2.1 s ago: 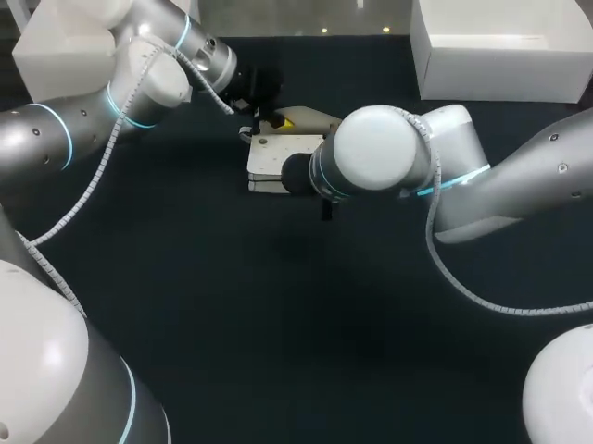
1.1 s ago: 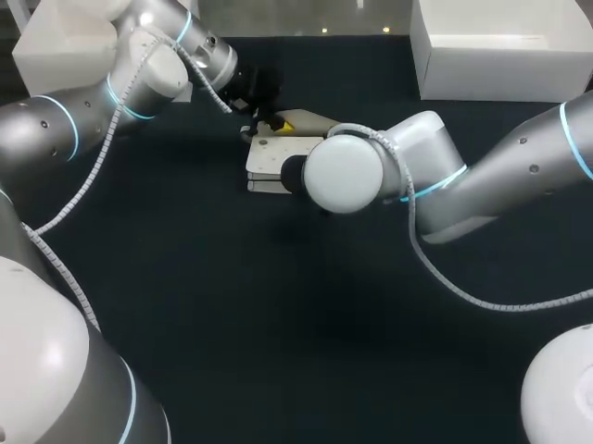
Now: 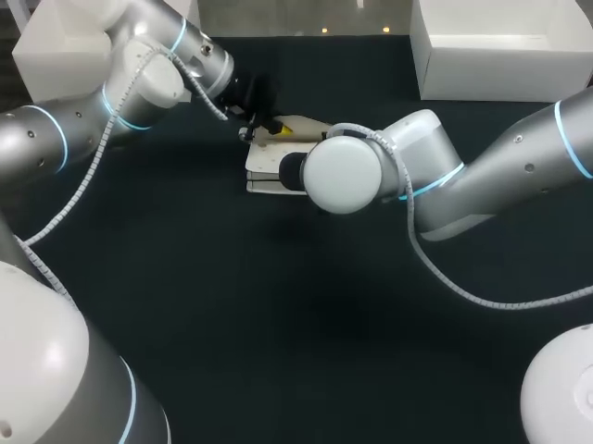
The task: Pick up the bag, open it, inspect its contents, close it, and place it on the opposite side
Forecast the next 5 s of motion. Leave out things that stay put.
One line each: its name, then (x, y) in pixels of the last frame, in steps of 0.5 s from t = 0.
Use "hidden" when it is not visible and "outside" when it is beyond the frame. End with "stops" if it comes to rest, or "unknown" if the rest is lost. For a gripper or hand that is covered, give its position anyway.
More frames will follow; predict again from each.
robot's left gripper: (287, 127) (285, 135) (279, 120) (280, 132) (280, 140) (280, 154) (280, 149) (279, 149) (281, 150) (277, 149) (283, 149)

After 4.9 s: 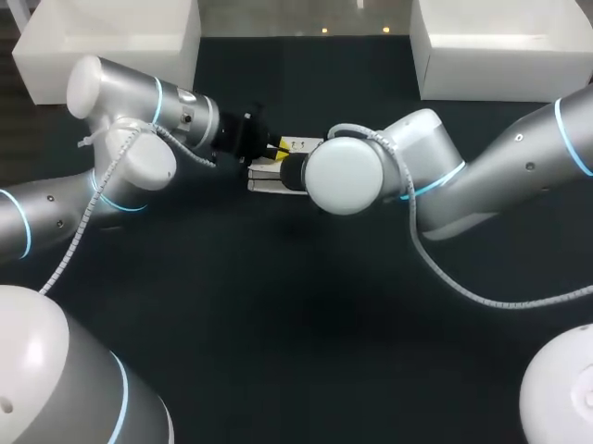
robot's left gripper: (283, 149) (278, 150) (281, 146) (269, 140) (254, 131) (248, 126) (246, 122) (237, 123) (226, 123) (226, 123) (227, 133)
robot's right gripper: (323, 170) (321, 170) (322, 170) (329, 154) (337, 123) (344, 117) (352, 113) (360, 112) (363, 119) (370, 121) (364, 119)

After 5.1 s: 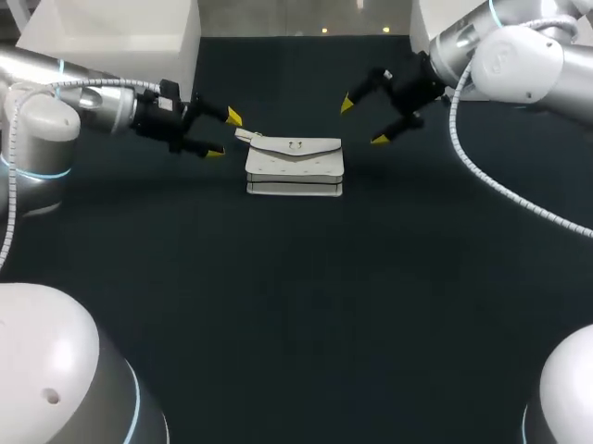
robot's left gripper: (226, 135) (235, 139) (242, 143) (246, 145) (249, 149) (252, 151) (251, 150) (251, 150) (252, 151) (242, 145) (216, 138)
robot's right gripper: (363, 123) (355, 135) (352, 139) (346, 147) (339, 151) (338, 154) (339, 151) (336, 149) (336, 153) (342, 149) (346, 157)

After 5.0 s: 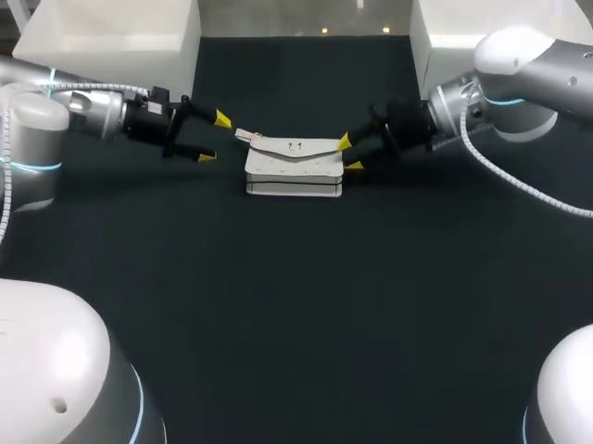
white handbag: (294, 166) (291, 165) (316, 161) (350, 159) (358, 158) (395, 148) (432, 139) (440, 135) (469, 131) (498, 128) (508, 124)
robot's left gripper: (216, 138) (203, 139) (193, 137) (185, 128) (186, 124) (164, 116) (142, 109) (137, 114) stops
robot's right gripper: (346, 157) (341, 162) (362, 155) (407, 149) (408, 148) (447, 136) (482, 124) (491, 119) (528, 114) (549, 113) (564, 106)

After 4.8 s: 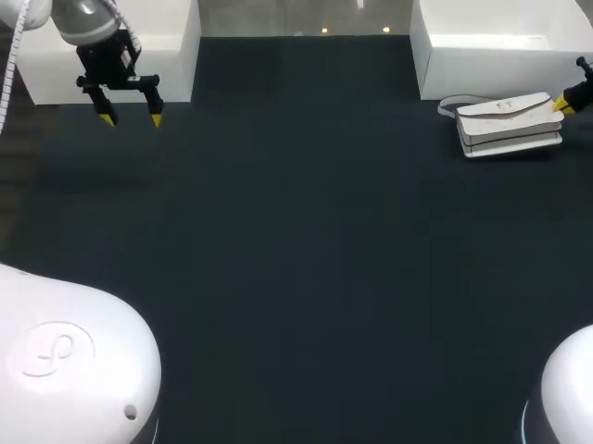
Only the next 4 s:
robot's right gripper: (560, 109) (563, 105) (565, 109) (560, 118) (559, 119) (556, 129) (555, 129) (557, 121) (563, 117)

